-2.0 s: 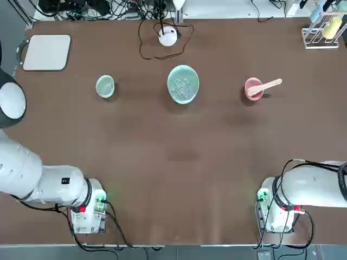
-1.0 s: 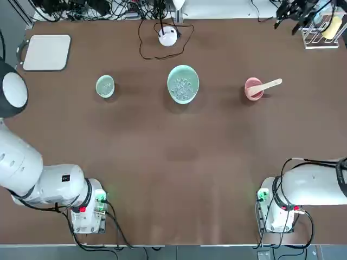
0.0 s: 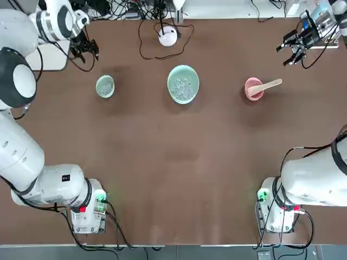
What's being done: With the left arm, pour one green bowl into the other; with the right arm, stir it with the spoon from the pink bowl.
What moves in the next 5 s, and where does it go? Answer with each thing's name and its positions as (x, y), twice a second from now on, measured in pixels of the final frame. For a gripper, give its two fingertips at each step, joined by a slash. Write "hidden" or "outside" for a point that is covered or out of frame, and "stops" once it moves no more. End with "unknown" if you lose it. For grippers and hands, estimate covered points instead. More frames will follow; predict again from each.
small green bowl: (105, 87) (105, 87) (105, 87) (105, 87) (106, 86) (107, 84) (105, 68) (111, 48) (127, 41) (144, 42) (157, 49)
left gripper: (85, 63)/(98, 59) (87, 73)/(99, 70) (89, 82)/(100, 81) (92, 87)/(101, 86) (96, 88)/(101, 86) (99, 86)/(102, 85) (96, 69)/(99, 68) (101, 49)/(105, 48) (117, 42)/(121, 41) (134, 43)/(138, 42) (148, 50)/(152, 50)
right gripper: (277, 50)/(284, 64) (278, 57)/(285, 70) (280, 64)/(285, 75) (280, 72)/(285, 82) (280, 79)/(284, 89) (278, 82)/(281, 90) (275, 81)/(277, 88) stops

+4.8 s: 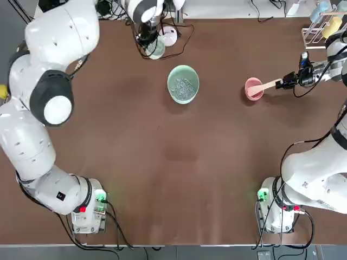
small green bowl: (155, 47) (160, 52) (159, 49) hidden hidden (165, 63) (164, 60) (162, 54) (158, 47) (152, 44) (136, 46)
wooden spoon: (264, 87) (264, 87) (264, 87) (264, 87) (264, 85) (268, 82) (276, 77) (278, 74) (271, 64) (261, 57) (245, 56)
left gripper: (145, 47)/(149, 47) (152, 55)/(156, 54) (152, 56)/(155, 55) (163, 63)/(166, 62) (162, 69)/(165, 68) (161, 72)/(164, 71) (160, 69)/(163, 68) (158, 63)/(162, 63) (153, 56)/(157, 55) (145, 51)/(148, 50) (127, 52)/(130, 49)
right gripper: (275, 83)/(277, 88) (275, 81)/(277, 87) (275, 81)/(277, 86) (275, 81)/(277, 86) (276, 79)/(277, 84) (281, 75)/(282, 79) (289, 67)/(291, 72) (291, 62)/(293, 66) (283, 49)/(286, 54) (272, 40)/(275, 44) (255, 38)/(258, 40)

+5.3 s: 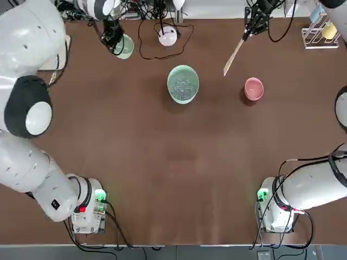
small green bowl: (123, 47) (108, 60) (106, 77) (110, 81) (110, 83) stops
wooden spoon: (234, 55) (215, 57) (193, 64) (191, 68) (192, 73) (192, 74) (187, 78) (181, 75) (188, 67) (191, 71) (184, 69)
left gripper: (112, 51)/(115, 49) (99, 63)/(102, 61) (97, 80)/(101, 78) (101, 84)/(105, 82) (101, 87)/(105, 84) (100, 88)/(106, 84) (97, 83)/(107, 77) (83, 50)/(97, 42) (63, 22)/(80, 16) (48, 11)/(64, 6) outside
right gripper: (242, 38)/(246, 40) (222, 41)/(225, 43) (198, 51)/(201, 53) (195, 58)/(198, 59) (195, 63)/(198, 64) (192, 67)/(196, 68) (188, 73)/(191, 74) (182, 68)/(185, 69) (189, 61)/(192, 62) (191, 66)/(194, 67) (184, 63)/(187, 65)

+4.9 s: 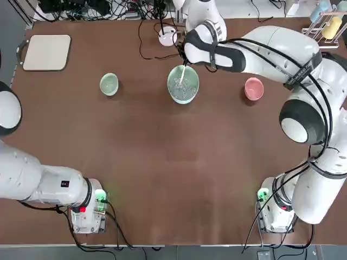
wooden spoon: (184, 69) (186, 67) (189, 65) (194, 59) (216, 44) (231, 50) (239, 55) (250, 60) (258, 64) (265, 67) (267, 71)
right gripper: (183, 64)/(187, 66) (187, 59)/(190, 60) (190, 54)/(193, 55) (196, 45)/(200, 47) (222, 28)/(225, 31) (238, 35)/(241, 37) (247, 40)/(250, 43) (259, 44)/(263, 48) (269, 50)/(271, 53) (278, 55)/(280, 59) (279, 61)/(282, 66)

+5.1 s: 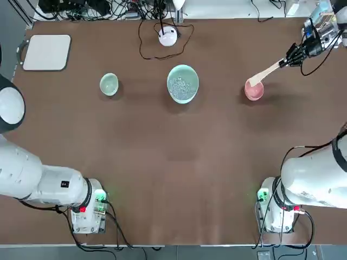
wooden spoon: (266, 72) (266, 75) (266, 81) (266, 83) (266, 83) (265, 84) (265, 84) (265, 85) stops
right gripper: (279, 63)/(281, 67) (278, 65)/(280, 69) (278, 72)/(280, 76) (278, 74)/(280, 79) (277, 74)/(279, 79) (277, 75)/(279, 80) (276, 75)/(278, 81) (276, 75)/(278, 82) (275, 73)/(279, 82) (276, 70)/(280, 81) (278, 53)/(286, 63)

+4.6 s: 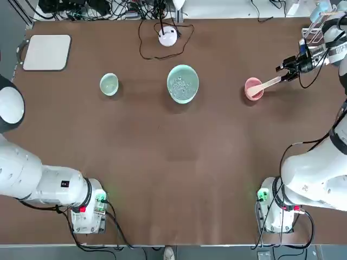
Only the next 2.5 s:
right gripper: (276, 69)/(280, 81) (279, 49)/(288, 58) (282, 29)/(296, 36) (285, 13)/(302, 18) outside outside

